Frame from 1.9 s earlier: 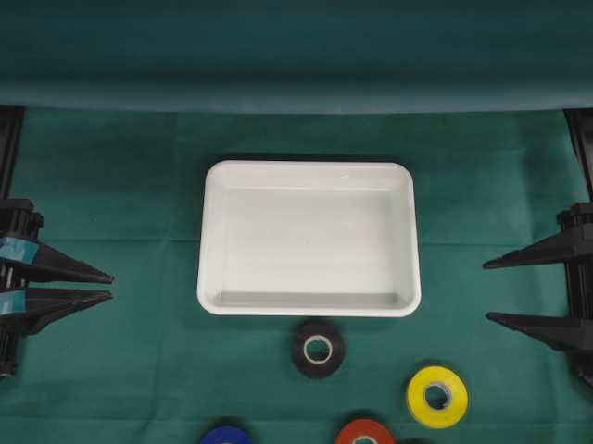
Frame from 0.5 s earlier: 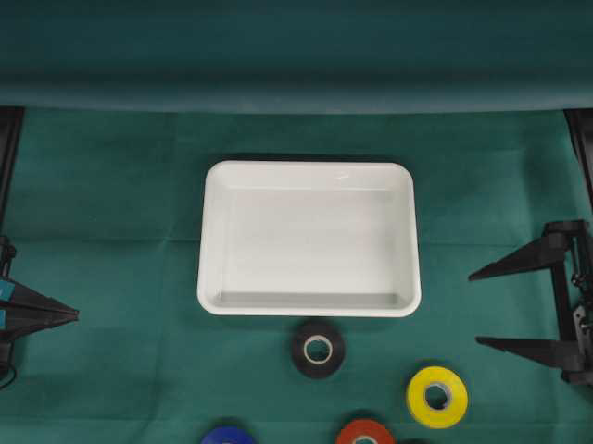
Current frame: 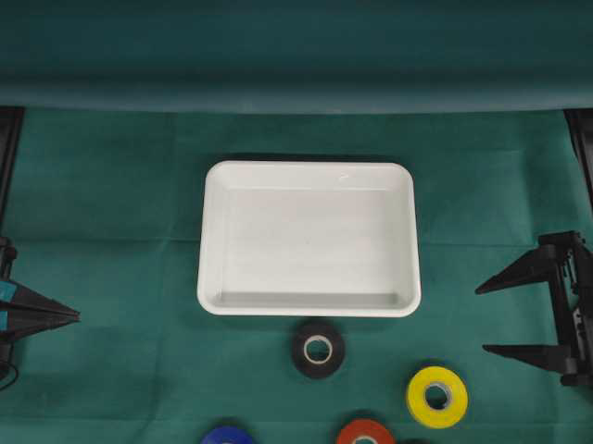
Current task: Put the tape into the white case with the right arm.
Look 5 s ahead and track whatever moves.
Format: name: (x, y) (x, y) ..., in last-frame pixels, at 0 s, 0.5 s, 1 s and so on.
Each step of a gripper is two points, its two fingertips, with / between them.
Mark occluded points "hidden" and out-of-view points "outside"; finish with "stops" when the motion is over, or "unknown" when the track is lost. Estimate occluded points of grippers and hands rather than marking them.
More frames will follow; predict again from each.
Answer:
right gripper: (475, 291)/(483, 347) (476, 310)/(489, 368) (477, 327)/(494, 384) (450, 355)/(470, 412) (360, 384)/(379, 442) (326, 406)/(347, 442) (293, 428)/(315, 442) (268, 442)/(291, 442) (268, 442)/(291, 442) (274, 442)/(290, 442) (277, 442)/(289, 442)

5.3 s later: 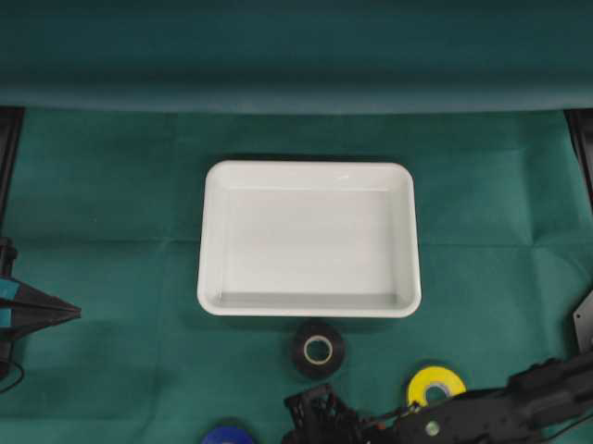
teal tape roll: hidden hidden (305, 376) (317, 274) (316, 267) (312, 270) stops
right gripper: (278, 442)/(288, 442) (283, 442)/(293, 442) (306, 349)/(310, 372) (324, 249)/(324, 272) (324, 241)/(323, 265) (323, 233)/(323, 274) (369, 230)/(367, 281) (447, 242)/(443, 292) (474, 271)/(475, 322) (474, 305)/(484, 358) (467, 326)/(480, 380)

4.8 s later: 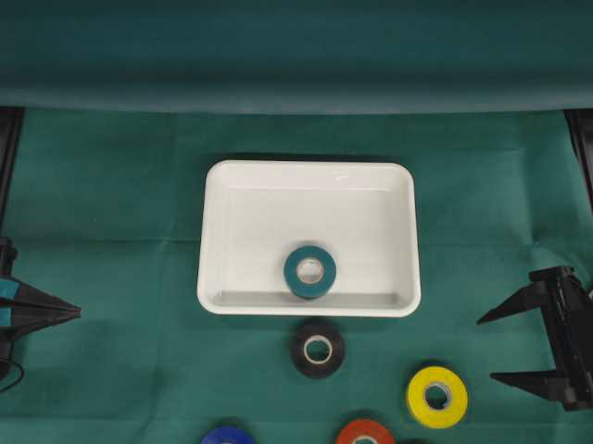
yellow tape roll: (436, 397) (436, 397) (436, 397) (436, 397) (434, 394) (431, 391) (426, 388) (424, 382) (403, 383) (385, 354) (379, 301)
right gripper: (476, 323)/(490, 376) (455, 331)/(468, 385) (440, 331)/(454, 384) (424, 341)/(439, 392) (418, 350)/(431, 389) (414, 357)/(424, 385) (411, 358)/(420, 380) (411, 350)/(420, 373) (393, 350)/(401, 372) (378, 321)/(384, 344) (376, 269)/(378, 291)

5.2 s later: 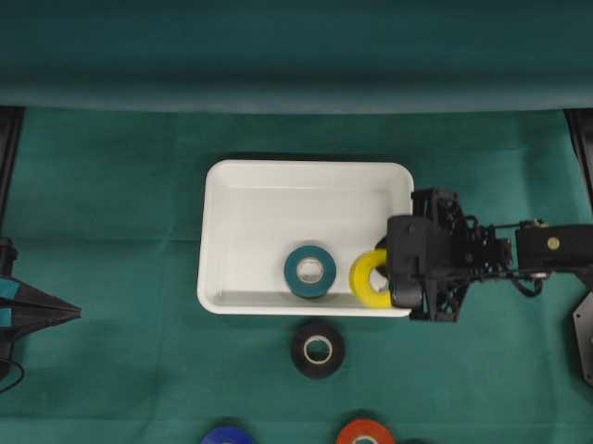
yellow tape roll: (377, 278) (376, 271) (373, 266) stops
right gripper: (375, 247)/(376, 269) (374, 240)/(375, 262) (377, 232)/(377, 264) (408, 229)/(407, 275) (451, 249)/(452, 297) (464, 285)/(471, 335) (468, 318)/(480, 369) (440, 339)/(455, 389) (412, 359)/(430, 409) (365, 377)/(385, 427) (343, 389)/(363, 437)

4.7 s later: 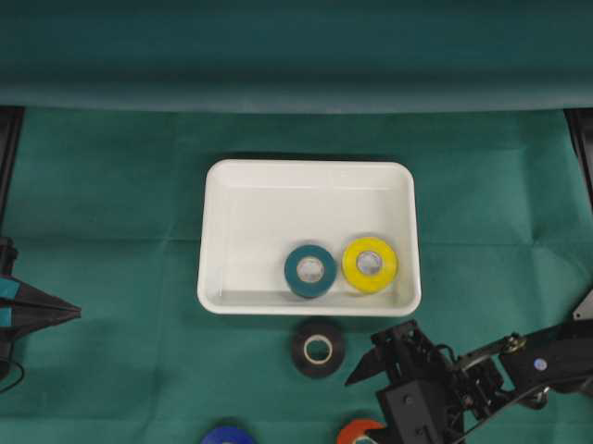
red tape roll: (365, 442) (365, 442) (365, 442) (363, 442) (359, 442) (351, 442) (319, 427) (281, 407) (256, 360) (253, 270) (252, 268)
right gripper: (345, 384)/(365, 433) (341, 393)/(362, 440) (337, 400)/(358, 442) (341, 411)/(355, 439) (341, 414)/(353, 438) (334, 414)/(346, 438) (304, 397)/(315, 421) (269, 375)/(278, 399) (248, 328)/(254, 352) (249, 239)/(252, 263) (263, 237)/(267, 269)

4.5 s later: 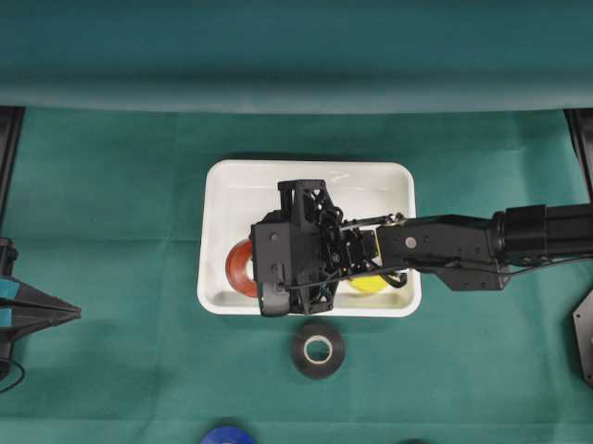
right gripper: (249, 237)/(252, 261) (263, 237)/(268, 270) (278, 237)/(283, 278) (293, 237)/(299, 287) (385, 251)/(389, 300) (443, 263)/(446, 312) (455, 289)/(462, 341) (461, 328)/(476, 378) (463, 331)/(479, 381) (410, 340)/(426, 392) (319, 374)/(337, 426)

